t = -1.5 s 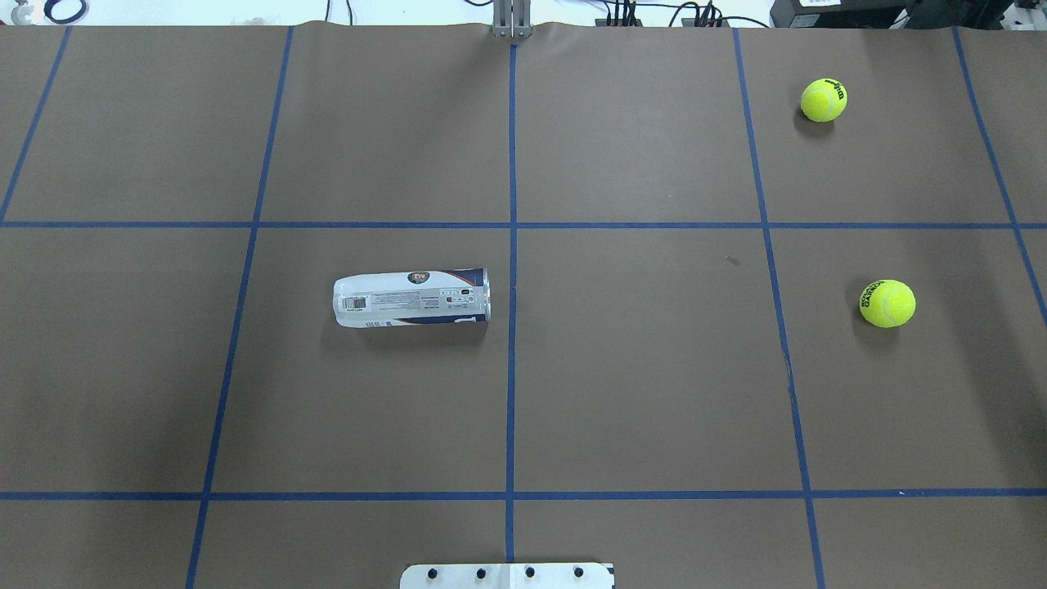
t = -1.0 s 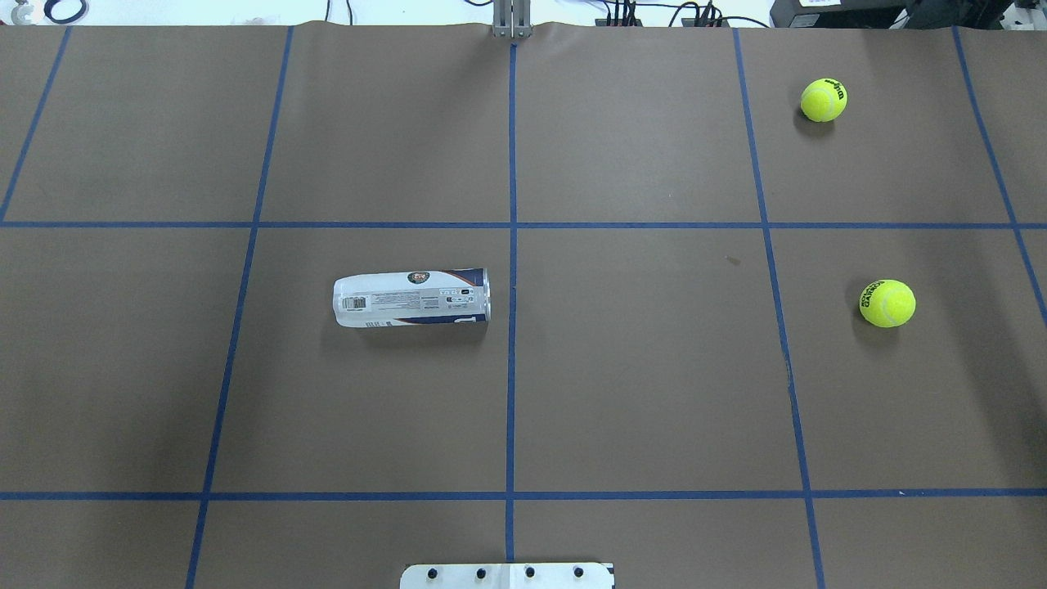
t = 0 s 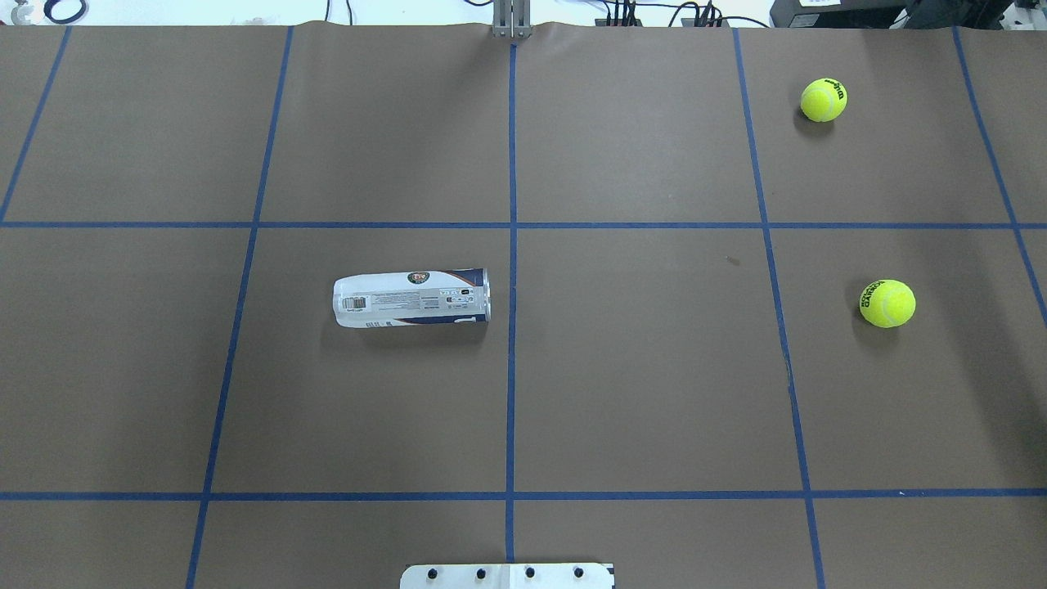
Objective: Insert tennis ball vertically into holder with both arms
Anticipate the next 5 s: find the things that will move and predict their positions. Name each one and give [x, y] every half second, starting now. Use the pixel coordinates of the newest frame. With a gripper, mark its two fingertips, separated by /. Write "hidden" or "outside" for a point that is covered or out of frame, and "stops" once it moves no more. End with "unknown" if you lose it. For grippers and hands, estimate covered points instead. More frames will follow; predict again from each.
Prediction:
robot's left gripper: outside [55, 97]/[93, 140] [264, 131]/[286, 182] [380, 165]/[396, 220] [446, 211]/[460, 269] [482, 230]/[493, 288] [480, 232]/[487, 290] [482, 237]/[487, 294] [483, 247]/[488, 304] [483, 254]/[487, 310] [483, 261]/[487, 317]

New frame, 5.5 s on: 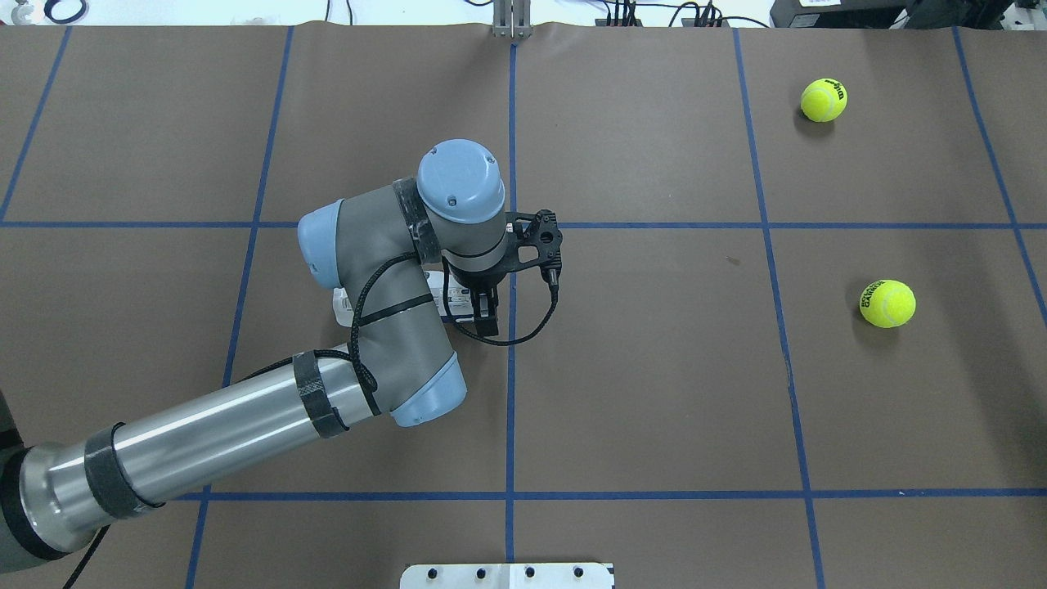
clear tennis ball can: [412, 298] [412, 298] [413, 297] [422, 276] [450, 244] [497, 213] [497, 181] [488, 160] [463, 154] stops
robot's left gripper: [485, 269]/[488, 324] [488, 271]/[491, 326] [488, 274]/[492, 322] [497, 254]/[501, 302] [520, 212]/[527, 264] [561, 150]/[584, 203] [550, 89]/[588, 136] [496, 73]/[537, 114] [462, 67]/[505, 103] [445, 61]/[490, 94] [442, 75]/[484, 104]

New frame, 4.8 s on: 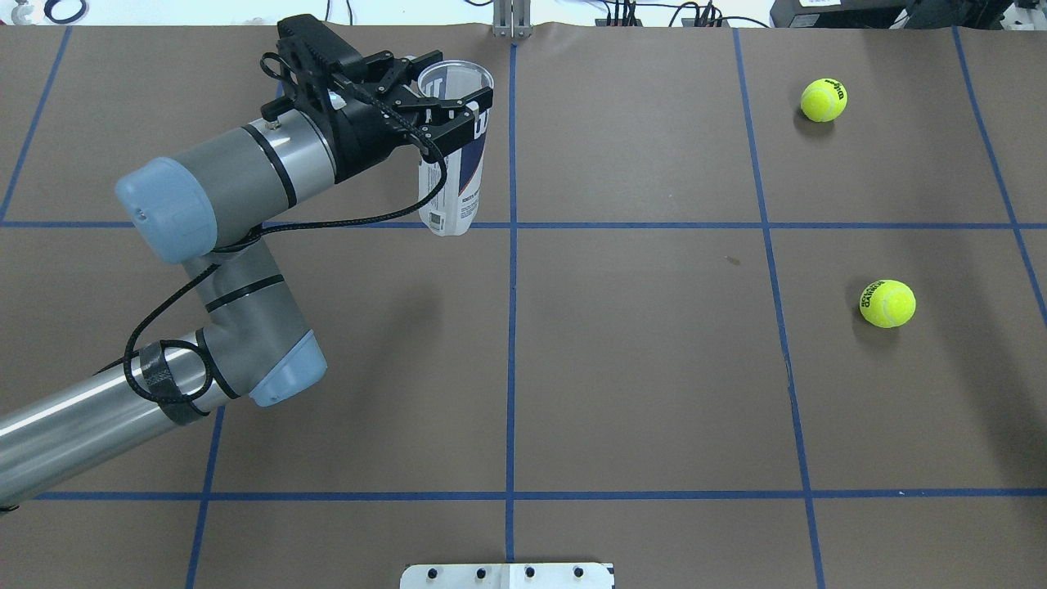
clear tennis ball can: [453, 147] [459, 169] [458, 188] [459, 202] [460, 216] [459, 226] [459, 236] [460, 244] [459, 249] [457, 254] [455, 259]
robot's left gripper: [440, 70]/[483, 99] [448, 89]/[490, 118] [443, 112]/[480, 142] [440, 129]/[476, 161] [449, 142]/[485, 176] [444, 156]/[480, 191] [446, 168]/[482, 204] [448, 176]/[483, 212] [449, 180]/[484, 216] [449, 187]/[484, 223] [444, 186]/[486, 229]

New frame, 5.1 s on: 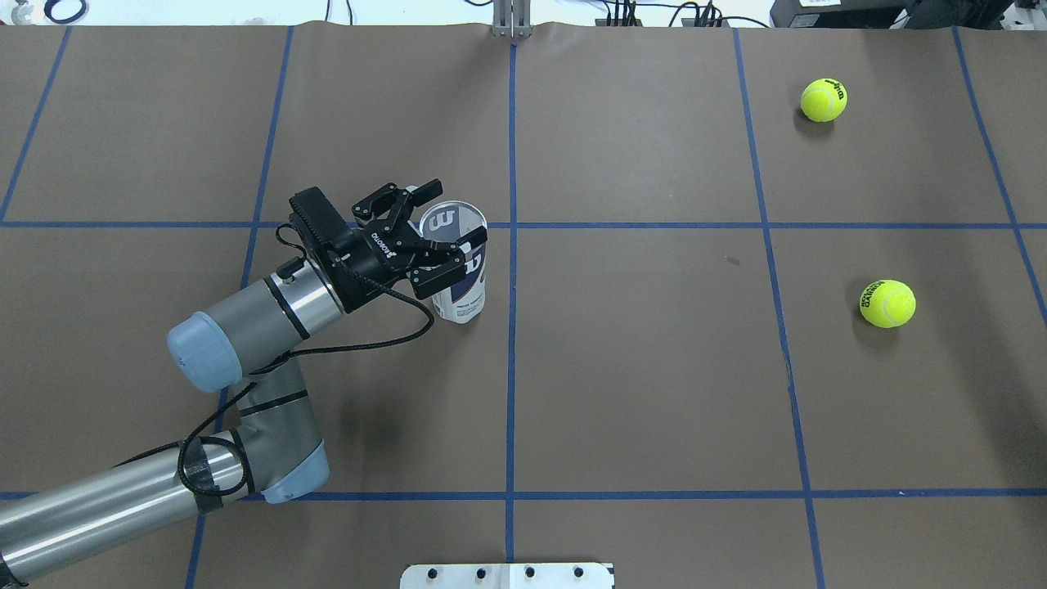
robot's left gripper: [444, 186]/[486, 230] [444, 185]/[486, 229] [441, 180]/[483, 225] [377, 196]/[416, 245] [334, 235]/[369, 285] [350, 269]/[382, 318] [364, 271]/[397, 319] stops
robot's right gripper: outside outside outside outside outside outside outside [1029, 224]/outside [944, 249]/[1004, 253] [889, 272]/[948, 269] [870, 295]/[927, 288]

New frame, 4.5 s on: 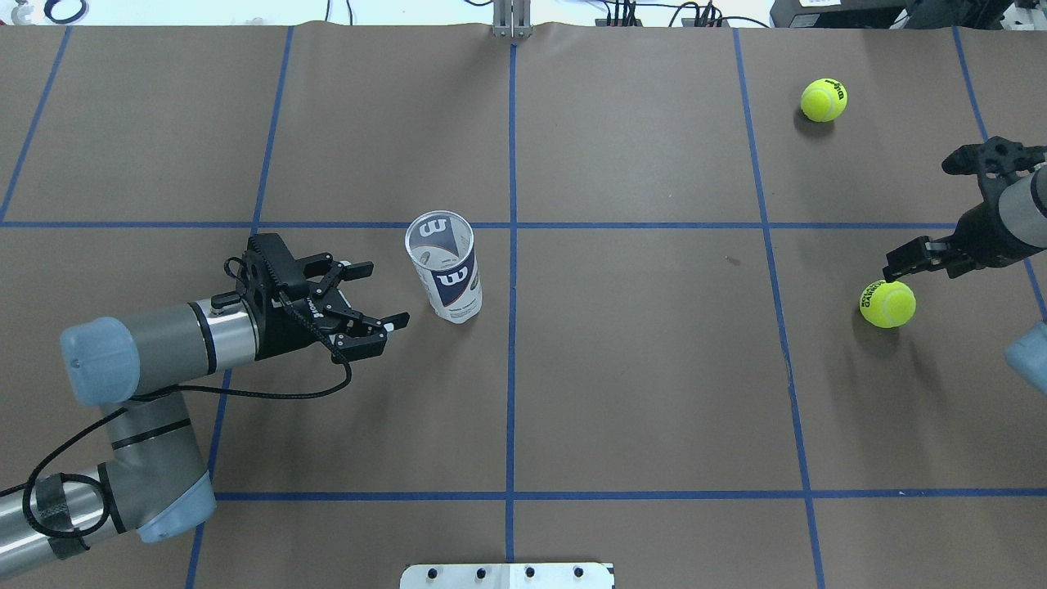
yellow tennis ball: [887, 303] [885, 302] [883, 302] [882, 301] [882, 258] [876, 220] [870, 204] [869, 197] [867, 195] [863, 190] [851, 181]
robot's left gripper: [375, 270]/[408, 317] [371, 270]/[404, 317] [370, 270]/[403, 317] [369, 270]/[402, 316] [372, 272]/[404, 319] [386, 274]/[419, 319] [403, 281]/[436, 326] [419, 280]/[451, 325] [419, 279]/[451, 324] [421, 278]/[453, 323] [433, 274]/[466, 319]
robot's right gripper: [887, 275]/[946, 271] [869, 296]/[926, 289] [865, 307]/[920, 299] [859, 302]/[899, 295] [862, 263]/[902, 257] [853, 219]/[892, 215] [849, 203]/[887, 199] [846, 197]/[884, 193] [845, 196]/[883, 191] [842, 191]/[880, 187] [833, 182]/[871, 176]

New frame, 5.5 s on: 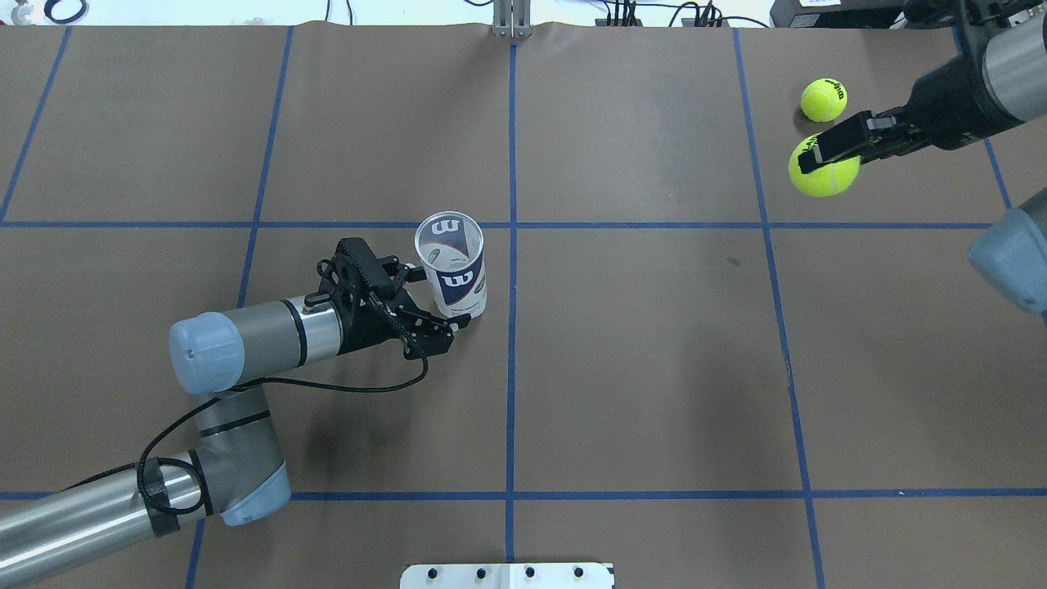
yellow tennis ball: [823, 165] [784, 171] [741, 178] [722, 180] [674, 185] [590, 200] [540, 200] [494, 189] [448, 178] [453, 177] [452, 189]
robot's left gripper: [436, 272]/[468, 317] [435, 268]/[469, 312] [436, 264]/[470, 308] [455, 258]/[490, 301] [454, 257]/[489, 300] [455, 257]/[489, 299] [458, 258]/[488, 295] stops
robot's right gripper: [801, 166]/[839, 163] [763, 172]/[802, 170] [719, 176]/[759, 175] [697, 178]/[737, 177] [654, 184]/[695, 181] [564, 197]/[612, 192] [515, 198]/[565, 195] [461, 194]/[515, 190] [421, 174]/[476, 172] [425, 172]/[479, 170] [424, 183]/[478, 180]

